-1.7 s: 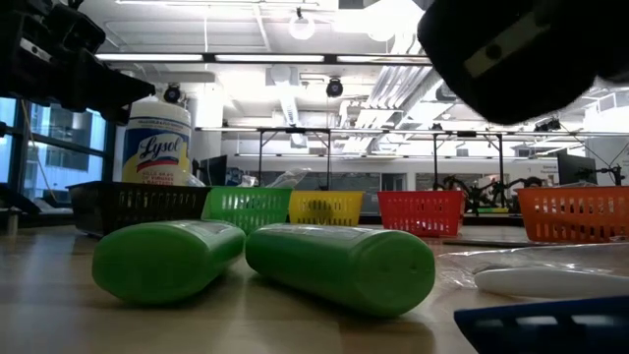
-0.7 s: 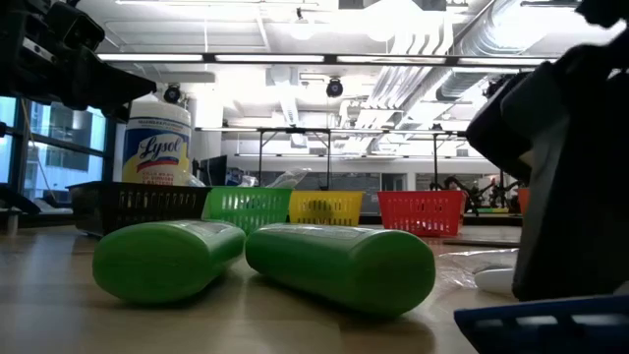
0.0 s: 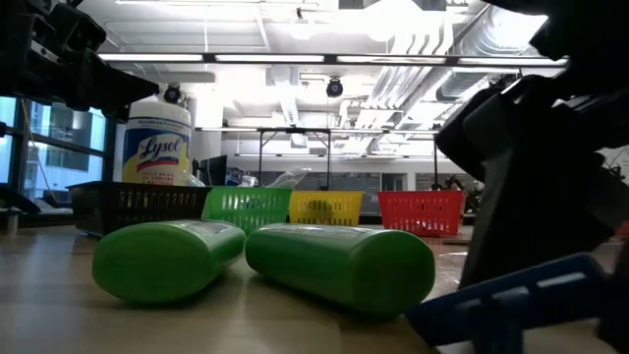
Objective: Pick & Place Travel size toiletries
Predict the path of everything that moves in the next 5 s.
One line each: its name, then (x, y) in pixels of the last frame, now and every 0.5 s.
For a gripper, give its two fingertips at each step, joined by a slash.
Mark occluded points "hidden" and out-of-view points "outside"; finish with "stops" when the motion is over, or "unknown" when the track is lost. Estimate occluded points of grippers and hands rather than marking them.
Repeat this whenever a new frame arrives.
blue disposable razor: (505, 321) (493, 323) (478, 290) (459, 205) (440, 120) (368, 20) (268, 9) (250, 18) (239, 9) stops
green shampoo bottle: (340, 267) (340, 267) (337, 267) (329, 267) (321, 266) stops
robot's left gripper: (155, 88)/(155, 88) (157, 89)/(157, 89) (157, 90)/(157, 90) (157, 90)/(157, 90) (157, 89)/(157, 89) (140, 59)/(140, 59) (164, 24)/(135, 11) outside outside outside outside
robot's right gripper: (576, 317)/(464, 295) (495, 253)/(418, 259) (494, 266)/(434, 267) (463, 275)/(446, 274) (437, 192)/(436, 192) (388, 38)/(388, 39) (287, 19)/(287, 20) (263, 34)/(264, 34) (252, 17)/(252, 18) (251, 19)/(251, 19) (254, 26)/(254, 27)

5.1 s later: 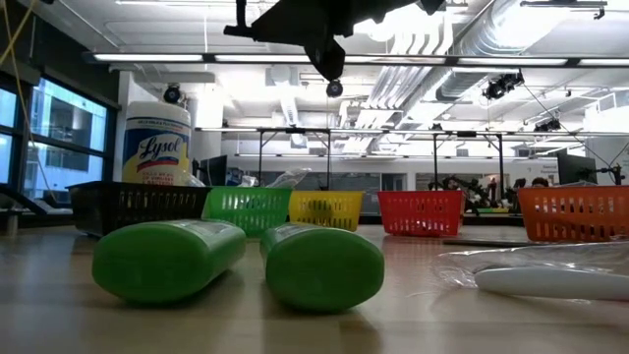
blue disposable razor: (242, 13) (241, 14) (194, 6) (152, 22) (131, 36) (128, 55) (128, 78) (145, 134) (155, 159) (130, 184) hidden
robot's left gripper: outside outside outside outside (140, 1)/outside (140, 16)/(139, 15) (142, 50)/(140, 49) (167, 99)/(166, 100) (181, 147)/(179, 149) (161, 176)/(158, 177) (153, 189)/(144, 193)
robot's right gripper: (254, 26)/(255, 27) (253, 26)/(257, 41) (277, 61)/(283, 78) outside outside (511, 7)/(511, 8) (513, 32)/(513, 33) (508, 51)/(508, 51) (512, 59)/(512, 60) (512, 63)/(512, 63) (513, 68)/(513, 68)

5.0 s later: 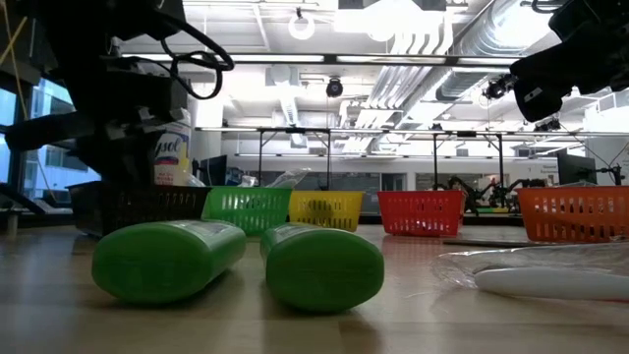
robot's left gripper: (153, 189)/(144, 193) (177, 148)/(166, 152) outside (134, 14)/(134, 14) (134, 64)/(134, 64) (121, 69)/(121, 69) (102, 79)/(102, 79) (87, 82)/(87, 82) (122, 77)/(122, 77) (145, 60)/(145, 60) (151, 69)/(151, 69)
robot's right gripper: (513, 68)/(513, 68) (513, 67)/(513, 67) (516, 67)/(516, 67) (506, 69)/(506, 69) (499, 69)/(499, 69) (505, 48)/(505, 48) (518, 79)/(518, 79) (518, 84)/(518, 84) (518, 84)/(518, 84) (517, 81)/(517, 81) (517, 87)/(516, 87)

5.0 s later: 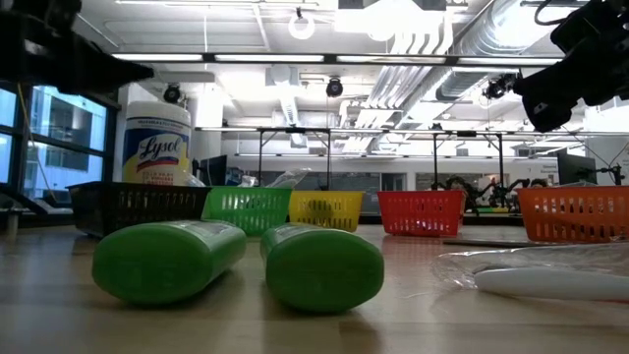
robot's left gripper: (151, 69)/(151, 69) (156, 93)/(156, 93) (158, 87)/(158, 87) (159, 61)/(159, 61) (184, 105)/(184, 105) (173, 100)/(173, 100) (158, 96)/(158, 96) (155, 91)/(155, 91) (158, 80)/(158, 80) (161, 86)/(161, 86) (161, 88)/(161, 88)
robot's right gripper: (517, 87)/(516, 87) (515, 97)/(515, 97) (514, 103)/(514, 103) (511, 104)/(511, 104) (510, 97)/(510, 97) (514, 110)/(514, 110) (513, 110)/(513, 110) (513, 111)/(513, 111) (494, 129)/(494, 129) (463, 125)/(463, 125) (454, 147)/(453, 148)

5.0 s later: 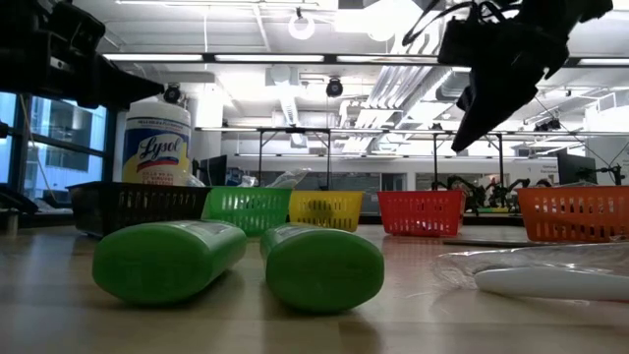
flat dark plastic-wrapped packet: (511, 244) (511, 244) (511, 244) (511, 244) (511, 244) (515, 245) (515, 246) (513, 246) (514, 229) (500, 173) (478, 94)
robot's right gripper: (454, 147)/(453, 148) (476, 176)/(463, 185) (493, 240)/(482, 238) (498, 250)/(487, 244) (509, 269)/(492, 261) (515, 268)/(499, 264) (514, 267)/(503, 265) (500, 264)/(499, 264) (481, 209)/(481, 209) (468, 188)/(468, 188) (454, 70)/(454, 70)

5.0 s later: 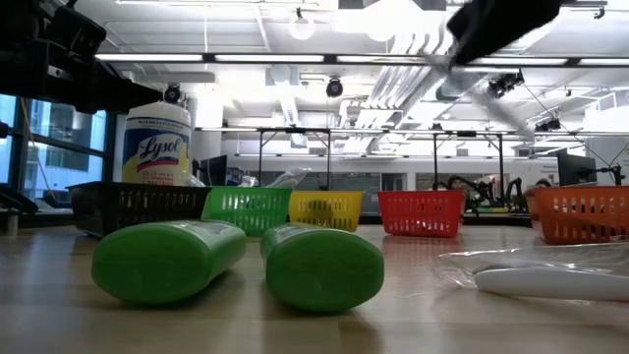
flat dark plastic-wrapped packet: (478, 94) (494, 72) (510, 50) (518, 47) (519, 57) (520, 55) (517, 71) (519, 89) (519, 89) (516, 74) (511, 51)
robot's right gripper: (454, 70)/(454, 70) outside (512, 0)/(512, 0) (526, 38)/(526, 38) (520, 30)/(520, 31) (523, 25)/(523, 25) (519, 42)/(519, 42) (518, 60)/(518, 60) (518, 61)/(518, 61) (513, 60)/(513, 60) (497, 16)/(497, 16)

